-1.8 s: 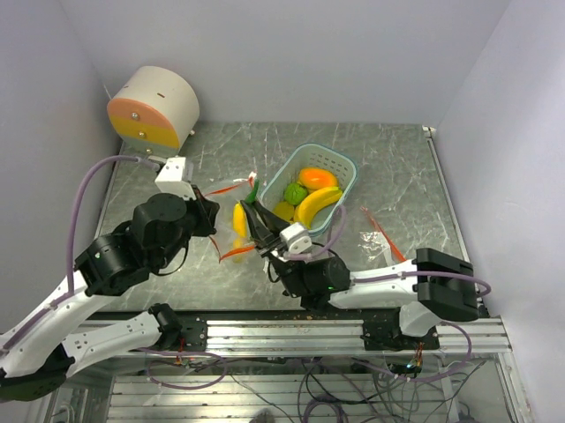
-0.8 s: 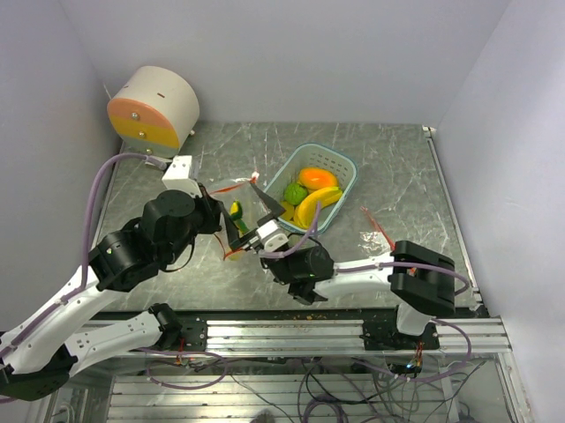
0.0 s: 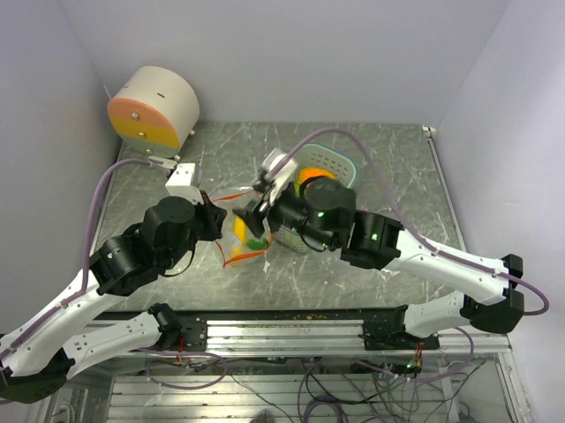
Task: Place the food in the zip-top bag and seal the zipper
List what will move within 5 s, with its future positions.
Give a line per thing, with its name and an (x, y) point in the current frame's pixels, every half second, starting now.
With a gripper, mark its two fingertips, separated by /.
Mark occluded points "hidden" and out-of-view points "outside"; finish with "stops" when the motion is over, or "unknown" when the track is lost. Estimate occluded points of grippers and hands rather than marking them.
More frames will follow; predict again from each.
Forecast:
clear zip-top bag with orange zipper: (242, 227) (240, 233) (241, 234) (245, 232) (250, 229) (254, 226) (255, 226) (256, 226) (255, 224) (252, 221) (251, 222)
green chili pepper: (256, 244) (253, 248) (252, 248) (256, 222) (256, 212) (254, 215) (252, 222) (252, 231) (251, 231) (249, 225) (246, 221)
small single yellow banana: (239, 232) (237, 234) (237, 234) (244, 234) (247, 233) (250, 230) (251, 232) (254, 234) (260, 236) (269, 239) (267, 247)
robot's left gripper: (226, 211)/(226, 211) (225, 217)/(225, 217) (225, 218)/(225, 218) (229, 220)/(229, 220) (236, 219)/(236, 219) (244, 217)/(244, 217) (246, 217)/(246, 217) (243, 219)/(243, 219) (243, 219)/(243, 219) (230, 220)/(230, 220) (224, 217)/(224, 217)
robot's right gripper: (233, 209)/(251, 187) (253, 255)/(267, 232) (258, 251)/(260, 247) (263, 238)/(264, 236) (265, 225)/(267, 223) (260, 228)/(262, 226) (244, 242)/(268, 218) (269, 214)/(294, 198) (267, 228)/(285, 216) (267, 221)/(268, 220) (250, 225)/(251, 224)

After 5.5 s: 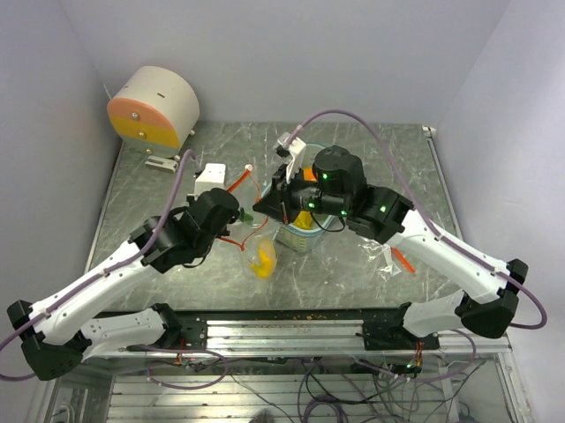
clear zip-top bag with orange zipper: (252, 226) (247, 225) (243, 224) (239, 225) (236, 225) (235, 227) (234, 230) stops
green chili pepper: (245, 217) (241, 224) (237, 232) (235, 234) (233, 236) (231, 236) (229, 236) (226, 236) stops
small single yellow banana: (263, 262) (255, 255) (247, 248) (237, 246) (226, 246) (223, 244) (223, 240) (220, 238) (220, 243) stops
yellow banana bunch: (313, 208) (313, 208) (313, 208) (313, 208) (313, 208) (313, 208) (313, 208) (312, 210) (315, 208) (317, 194) (303, 177)
round bumpy green fruit: hidden hidden hidden hidden hidden hidden (296, 194) (296, 194) (297, 193) (303, 197) (313, 206)
robot's left gripper: (217, 214)/(217, 214) (222, 219)/(222, 219) (227, 227)/(227, 227) (222, 232)/(222, 232) (224, 224)/(224, 224) (220, 230)/(220, 230) (220, 227)/(220, 227) (216, 227)/(216, 227) stops
robot's right gripper: (253, 207)/(254, 206) (252, 216)/(252, 215) (251, 219)/(252, 219) (248, 219)/(249, 218) (246, 225)/(265, 211) (275, 184)/(306, 179) (289, 194)/(317, 194) (298, 202)/(323, 203) (310, 204)/(316, 205) (314, 183)/(318, 184) (303, 179)/(307, 178)

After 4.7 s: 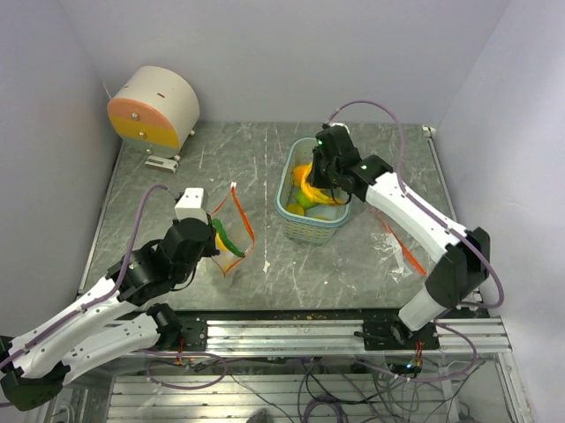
clear zip-top bag with orange zipper: (230, 233) (231, 233) (238, 234) (237, 239) (236, 241) (234, 244) (228, 253) (231, 252) (235, 250) (235, 250) (233, 243)
green chili pepper: (226, 240) (227, 241) (234, 239) (237, 240) (240, 243) hidden hidden hidden (238, 271) (236, 268) (235, 258)
small single yellow banana: (221, 243) (222, 244) (229, 242) (231, 243) (232, 251) (229, 266) (223, 263) (218, 263) (219, 263) (221, 262) (244, 257)
yellow banana bunch: (318, 187) (293, 169) (251, 199) (244, 201) (241, 210) (239, 217) (240, 237) (242, 241) (244, 244) (240, 244) (235, 235)
orange mango: (310, 176) hidden (308, 194) stops
round bumpy green fruit: (306, 199) (318, 210) hidden hidden (318, 211) stops
robot's left gripper: (215, 229)/(215, 229) (216, 230)/(216, 230) (222, 228)/(222, 228) (224, 228)/(224, 228) (226, 228)/(226, 228) (221, 229)/(221, 229) (221, 230)/(221, 230) (226, 225)/(226, 225) (226, 225)/(226, 225) (226, 225)/(226, 225) (219, 223)/(219, 223)
robot's right gripper: (312, 179)/(317, 179) (291, 182)/(294, 179) (252, 221)/(254, 216) (241, 218)/(243, 215) (237, 226)/(240, 223) (232, 236)/(237, 233) (226, 265)/(234, 254) (232, 253)/(254, 229) (245, 245)/(265, 232) (248, 258)/(258, 252) (247, 244)/(248, 243)

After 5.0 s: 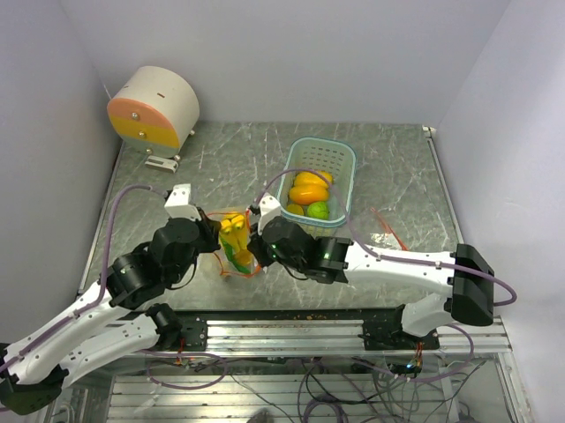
clear zip-top bag with orange zipper: (232, 244) (245, 232) (248, 231) (245, 236) (250, 243) (247, 244) (244, 247) (244, 247) (244, 247) (256, 240) (258, 250)
green chili pepper: (234, 259) (251, 241) (254, 241) (245, 245) (242, 247) hidden hidden hidden hidden hidden hidden
small single yellow banana: (242, 257) (271, 254) (274, 252) (253, 259) (253, 251) (231, 265) (229, 271) (229, 270) (230, 270) (251, 254) (258, 268)
yellow banana bunch: (235, 236) (234, 224) (239, 225) (242, 231) (250, 235) (246, 235) (244, 236) (244, 237) (244, 238) (252, 232) (248, 249)
robot's left gripper: (220, 223)/(220, 223) (209, 222)/(209, 222) (224, 222)/(224, 222) (222, 221)/(222, 221) (233, 236)/(233, 236) (232, 227)/(232, 227) (236, 234)/(236, 234) (238, 233)/(238, 233) (241, 234)/(241, 234) (198, 206)/(228, 209) (201, 212)/(230, 230)
robot's right gripper: (248, 246)/(249, 245) (244, 213)/(245, 213) (242, 215)/(243, 214) (245, 223)/(248, 221) (247, 217)/(267, 205) (252, 208)/(272, 200) (254, 204)/(274, 204) (243, 210)/(263, 210) (252, 208)/(253, 208) (257, 190)/(258, 190) (243, 213)/(243, 212)

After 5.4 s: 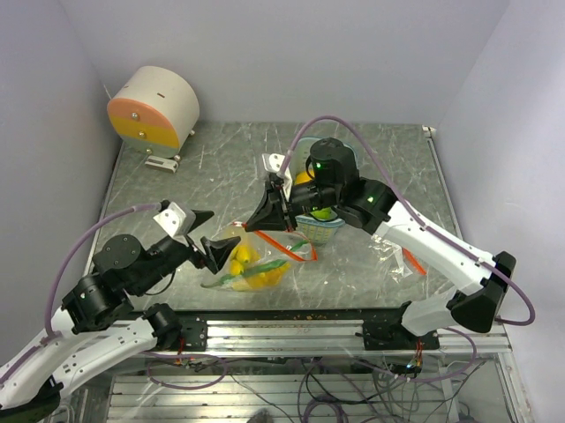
clear zip-top bag with orange zipper: (260, 258) (255, 259) (250, 259) (249, 259) (249, 259) (243, 262) (232, 266) (229, 265) stops
green chili pepper: (248, 272) (243, 271) (237, 269) (236, 269) (236, 269) (229, 273) (218, 278) stops
small single yellow banana: (264, 278) (257, 278) (250, 278) (249, 277) (249, 277) (241, 281) (228, 287) (225, 288) (230, 288) stops
yellow banana bunch: (245, 262) (241, 261) (236, 259) (235, 259) (235, 259) (229, 262) (219, 266) stops
robot's left gripper: (215, 213)/(240, 237) (245, 233)/(245, 233) (239, 233)/(239, 233) (240, 233)/(240, 233) (240, 233)/(240, 233) (240, 233)/(240, 233) (232, 233)/(232, 233) (225, 231)/(225, 231) stops
robot's right gripper: (245, 228)/(245, 227) (246, 230)/(246, 229) (250, 235)/(247, 217) (244, 229)/(240, 209) (234, 238)/(230, 219) (227, 229)/(227, 226) (227, 224)/(227, 221) (233, 229)/(233, 212) (231, 231)/(229, 212) (223, 229)/(222, 213) (219, 220)/(218, 218)

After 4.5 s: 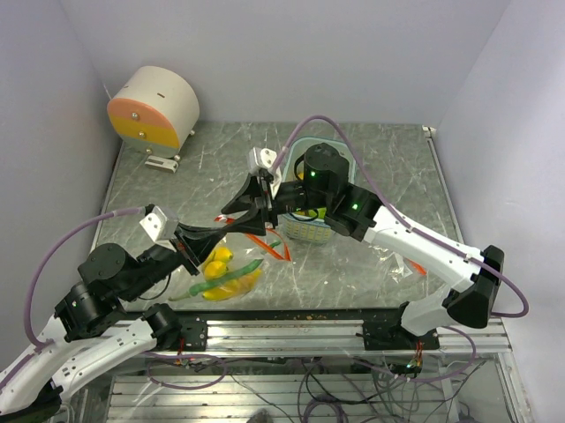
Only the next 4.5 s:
clear zip-top bag with orange zipper: (232, 262) (230, 261) (227, 263) (223, 269) (239, 259) (238, 263) (217, 256) (207, 254) (205, 248) (204, 242)
green chili pepper: (221, 279) (219, 278) (213, 278) (211, 285) (230, 273) (231, 282) (209, 273) (210, 270) (212, 258) (214, 248)
small single yellow banana: (233, 287) (231, 286) (223, 286) (222, 292) (241, 277) (243, 287) (223, 274) (224, 274) (224, 262) (223, 252)
yellow banana bunch: (218, 264) (217, 263) (213, 264) (212, 270) (231, 259) (227, 267) (204, 258) (200, 261) (199, 254) (199, 248)
robot's left gripper: (226, 230)/(226, 230) (226, 229)/(226, 229) (223, 230)/(223, 230) (223, 230)/(226, 233) (236, 231)/(237, 232) (229, 231)/(229, 231) (201, 224)/(201, 224) (170, 220)/(170, 220) (175, 206)/(175, 206) (150, 197)/(183, 189)
robot's right gripper: (223, 228)/(221, 213) (219, 221)/(218, 218) (224, 222)/(224, 220) (228, 226)/(228, 223) (230, 231)/(230, 229) (234, 228)/(234, 226) (247, 225)/(246, 223) (261, 214)/(261, 212) (258, 195)/(276, 171) (328, 185)/(361, 191)

